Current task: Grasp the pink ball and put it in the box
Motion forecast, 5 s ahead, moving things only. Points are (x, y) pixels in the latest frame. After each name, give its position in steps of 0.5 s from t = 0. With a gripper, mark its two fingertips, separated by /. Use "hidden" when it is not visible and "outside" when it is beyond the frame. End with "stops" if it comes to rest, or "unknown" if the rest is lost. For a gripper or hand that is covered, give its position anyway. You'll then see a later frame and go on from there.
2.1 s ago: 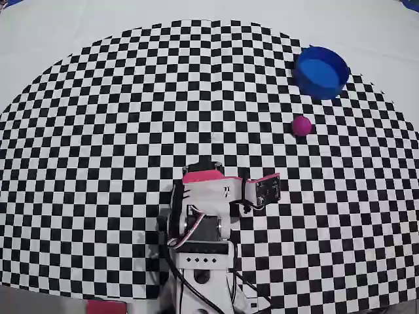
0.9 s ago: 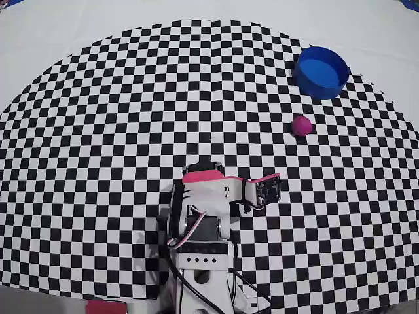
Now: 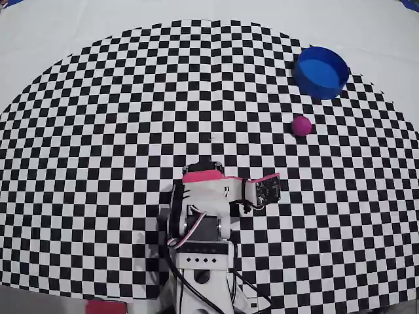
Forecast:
gripper: (211, 148)/(211, 148) (211, 148)/(211, 148) (211, 148)/(211, 148) (211, 148)/(211, 148) (211, 139)/(211, 139) (212, 102)/(211, 98) (216, 93)/(197, 86) (219, 82)/(197, 82) (227, 82)/(202, 82) (241, 84)/(215, 81) (263, 90)/(239, 85)

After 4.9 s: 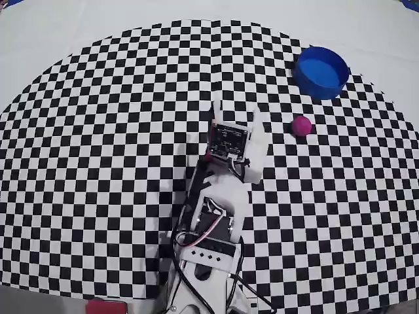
gripper: (259, 88)/(234, 84) (280, 96)/(257, 89) (304, 107)/(282, 97) (318, 115)/(296, 104) (319, 121)/(298, 109) (322, 128)/(300, 114) (317, 128)/(294, 114) (314, 129)/(292, 116) (313, 128)/(292, 115) (314, 127)/(290, 113) (318, 120)/(292, 105)

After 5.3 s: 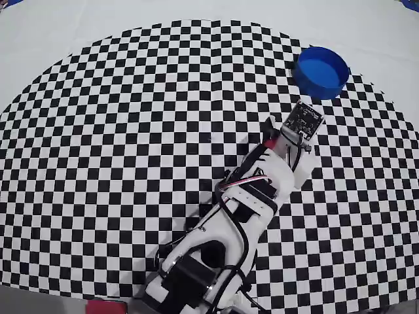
gripper: (319, 118)/(294, 103) (321, 116)/(296, 101) (322, 116)/(297, 102) (324, 114)/(300, 100) (329, 114)/(305, 100) (330, 112)/(307, 98) (332, 112)/(309, 98) (330, 115)/(308, 101) (333, 111)/(311, 97) (333, 110)/(311, 97) (331, 114)/(310, 100)

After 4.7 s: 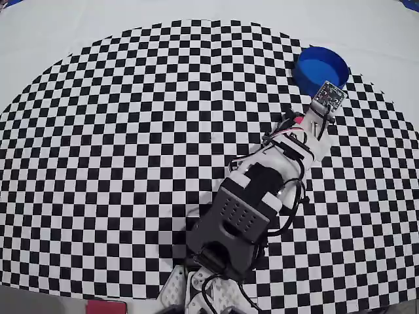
gripper: (332, 112)/(311, 98) (330, 115)/(309, 102) (326, 115)/(304, 102) (328, 110)/(306, 97) (326, 113)/(304, 100) (325, 115)/(304, 102) (325, 115)/(304, 102) (326, 115)/(317, 110) (330, 106)/(322, 101) (335, 98)/(326, 92) (331, 93)/(322, 88)

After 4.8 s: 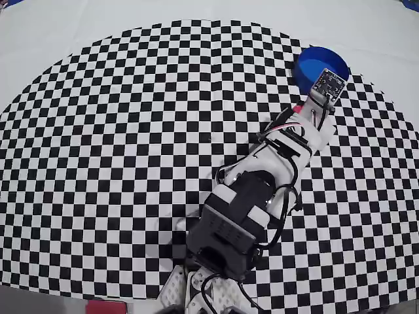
gripper: (335, 96)/(326, 90) (330, 91)/(321, 85) (334, 81)/(325, 75) (335, 77)/(326, 72) (340, 69)/(330, 64) (342, 65)/(333, 59) (337, 57)/(328, 52) (340, 51)/(331, 46) (342, 48)/(333, 43) (344, 45)/(335, 40) (345, 43)/(336, 38)

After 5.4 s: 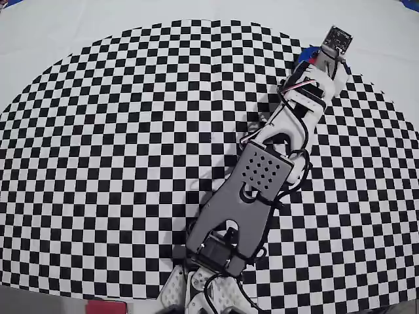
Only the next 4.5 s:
gripper: (347, 43)/(338, 38) (348, 41)/(339, 37) (349, 41)/(340, 36) (349, 40)/(341, 36) (351, 41)/(342, 36) (351, 41)/(343, 36) (351, 41)/(343, 36) (350, 43)/(330, 32) (350, 43)/(330, 32) (351, 47)/(350, 47)

